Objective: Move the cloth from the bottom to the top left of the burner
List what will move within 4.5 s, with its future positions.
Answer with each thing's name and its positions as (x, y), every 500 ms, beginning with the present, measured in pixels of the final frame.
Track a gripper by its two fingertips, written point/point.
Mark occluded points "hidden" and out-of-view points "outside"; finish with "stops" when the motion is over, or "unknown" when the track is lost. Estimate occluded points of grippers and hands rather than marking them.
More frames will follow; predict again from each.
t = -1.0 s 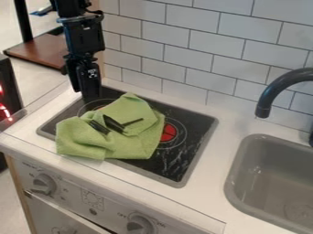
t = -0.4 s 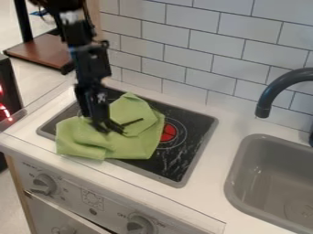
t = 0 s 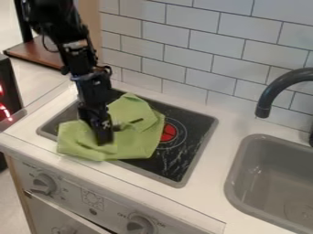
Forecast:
green cloth: (112, 131) (114, 128) (119, 112) (121, 102) (119, 104) stops
black robot gripper: (92, 131)/(105, 144) (97, 129)/(108, 141) (104, 112)/(115, 123) (107, 101)/(118, 112) (101, 99)/(115, 110) (99, 85)/(116, 93) (93, 66)/(110, 73) (92, 62)/(109, 69) stops

